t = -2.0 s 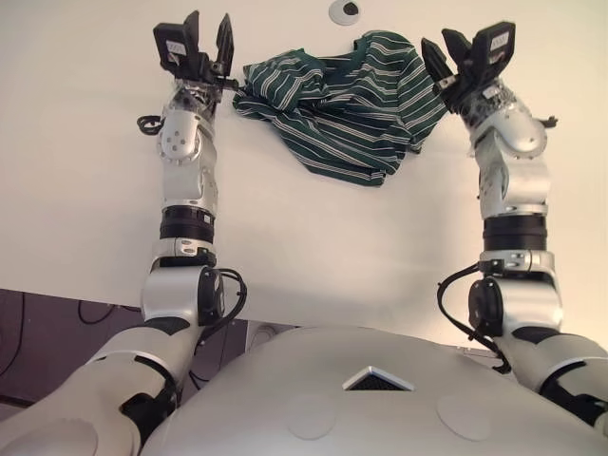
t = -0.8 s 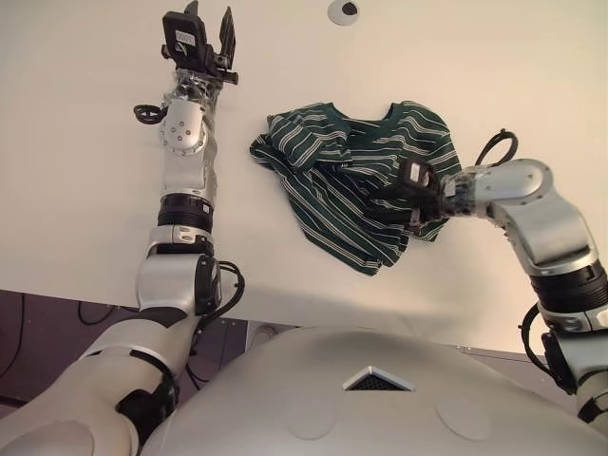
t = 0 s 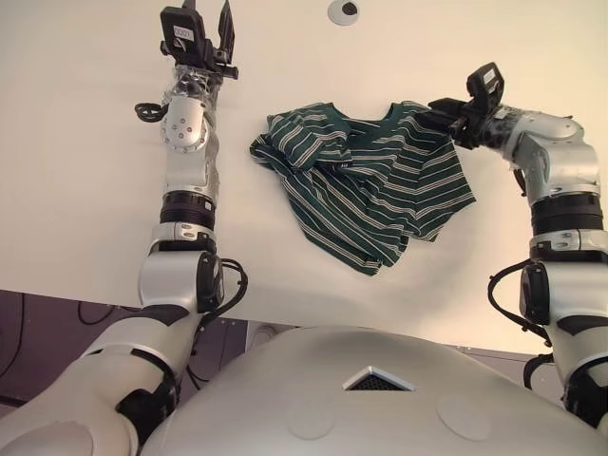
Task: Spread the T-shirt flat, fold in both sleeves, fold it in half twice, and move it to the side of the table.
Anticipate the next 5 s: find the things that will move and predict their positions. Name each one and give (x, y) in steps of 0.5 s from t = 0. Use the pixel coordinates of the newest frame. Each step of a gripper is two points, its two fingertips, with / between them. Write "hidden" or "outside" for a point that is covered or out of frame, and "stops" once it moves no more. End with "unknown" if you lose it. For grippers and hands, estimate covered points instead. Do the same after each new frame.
green striped T-shirt: (363, 180) (363, 180) (363, 180) (363, 180) (362, 163) (366, 86) (364, 26) (344, 36) (327, 122) (329, 181) (324, 172)
left gripper: (193, 0)/(228, 0) (194, 0)/(229, 0) (280, 52)/(299, 63) (291, 102)/(304, 113) (292, 88)/(296, 93) (283, 4)/(287, 9) outside outside (222, 144)/(221, 150) (252, 244)/(251, 250) (260, 136)/(260, 143)
right gripper: (415, 117)/(428, 104) (422, 122)/(430, 114) (421, 122)/(425, 117) (418, 122)/(421, 117) (419, 97)/(422, 93) (453, 0)/(456, 0) outside outside (432, 192)/(434, 186) (409, 245)/(411, 237) (382, 151)/(387, 141)

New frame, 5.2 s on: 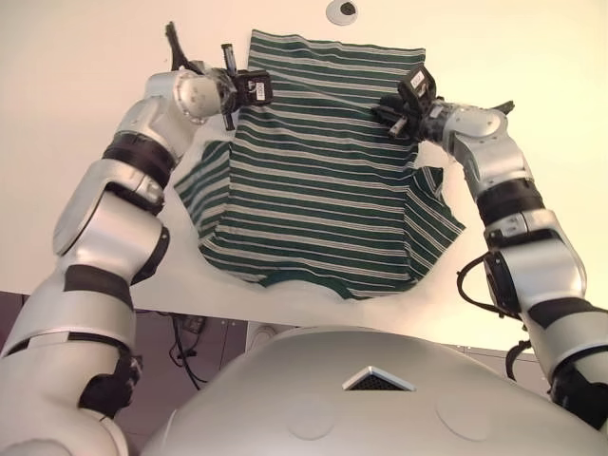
green striped T-shirt: (322, 169) (335, 153) (345, 141) (345, 141) (346, 140) (352, 140) (352, 140) (351, 139) (346, 137) stops
left gripper: (263, 93)/(264, 100) (223, 118)/(230, 125) (195, 140)/(204, 146) (212, 145)/(213, 149) (227, 136)/(228, 140) (291, 153)/(294, 160) (207, 9)/(228, 11) (196, 7)/(217, 9) (209, 32)/(228, 36) (214, 100)/(230, 115) (238, 184)/(250, 216)
right gripper: (371, 113)/(378, 103) (412, 84)/(423, 76) (440, 62)/(456, 57) (432, 72)/(446, 65) (454, 79)/(469, 73) (477, 102)/(491, 97) (470, 199)/(480, 193) (455, 200)/(459, 194) (408, 182)/(412, 175) (417, 175)/(425, 164) (415, 249)/(425, 228)

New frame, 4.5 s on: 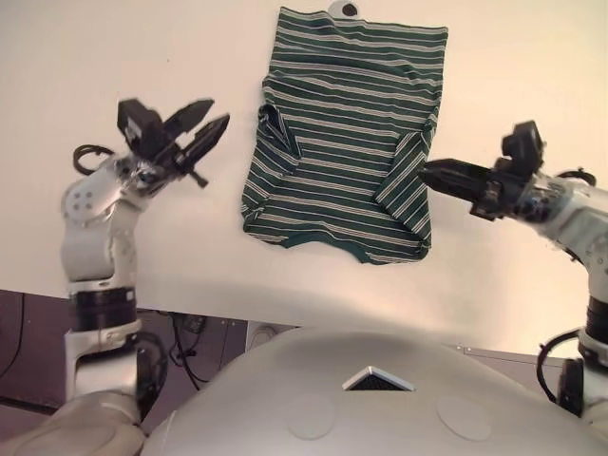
green striped T-shirt: (346, 137) (346, 137) (346, 137) (346, 137) (346, 137) (346, 137) (357, 151) (369, 165) (373, 166) (371, 156) (370, 147)
left gripper: (214, 100)/(230, 115) (238, 184)/(250, 216) (249, 210)/(255, 232) (256, 221)/(257, 227) (255, 221)/(256, 227) (257, 221)/(257, 227) (262, 199)/(263, 206) (268, 177)/(268, 184) (269, 136)/(271, 142) (267, 81)/(273, 85) (265, 27)/(275, 28)
right gripper: (417, 175)/(425, 164) (415, 249)/(425, 228) (419, 257)/(426, 235) (426, 249)/(427, 228) (427, 256)/(429, 237) (417, 253)/(418, 247) (442, 236)/(444, 229) (467, 219)/(469, 211) (479, 186)/(481, 177) (482, 140)/(484, 132) (485, 95)/(486, 87)

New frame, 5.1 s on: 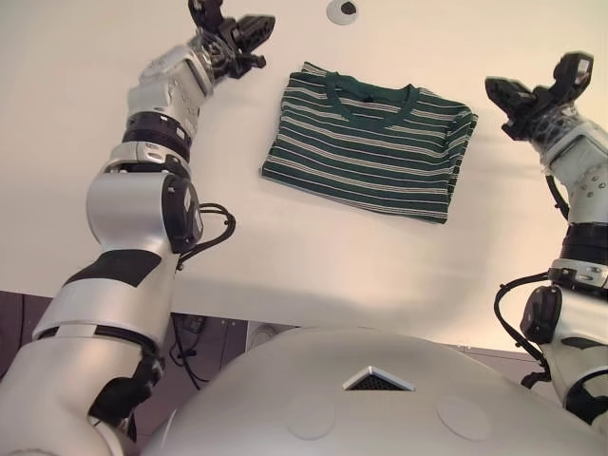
green striped T-shirt: (370, 145) (349, 134) (337, 127) (335, 122) (335, 120) (335, 120) (335, 119) stops
left gripper: (264, 16)/(275, 17) (273, 74)/(277, 80) (278, 91)/(280, 104) (234, 66)/(242, 80) (229, 127)/(240, 147) (265, 176)/(272, 203) (280, 170)/(282, 196) (264, 164)/(264, 181) (253, 168)/(254, 180) (289, 175)/(288, 200) (289, 176)/(287, 192)
right gripper: (485, 85)/(486, 78) (371, 159)/(372, 142) (334, 188)/(336, 172) (374, 117)/(381, 103) (400, 156)/(410, 138) (390, 210)/(395, 189) (371, 204)/(373, 189) (367, 197)/(368, 192) (370, 190)/(371, 184) (369, 190)/(370, 184) (367, 195)/(368, 190)

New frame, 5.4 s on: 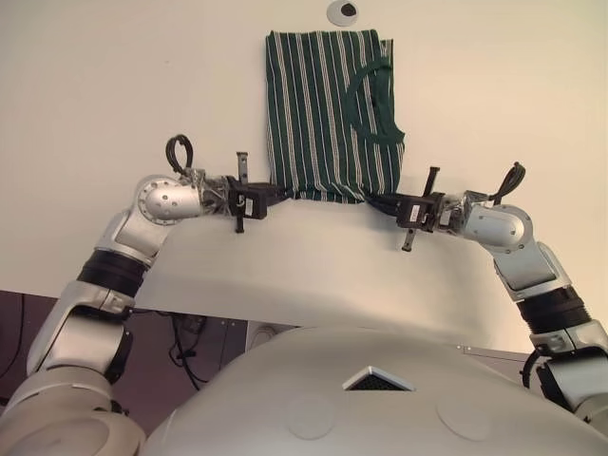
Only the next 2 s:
green striped T-shirt: (333, 117) (331, 139) (328, 161) stops
left gripper: (288, 190)/(289, 196) (280, 169)/(281, 175) (272, 148)/(272, 153) (230, 93)/(239, 101) (199, 55)/(216, 65)
right gripper: (364, 200)/(365, 195) (363, 168)/(364, 162) (362, 135)/(364, 128) (334, 132)/(336, 113) (313, 135)/(314, 106)

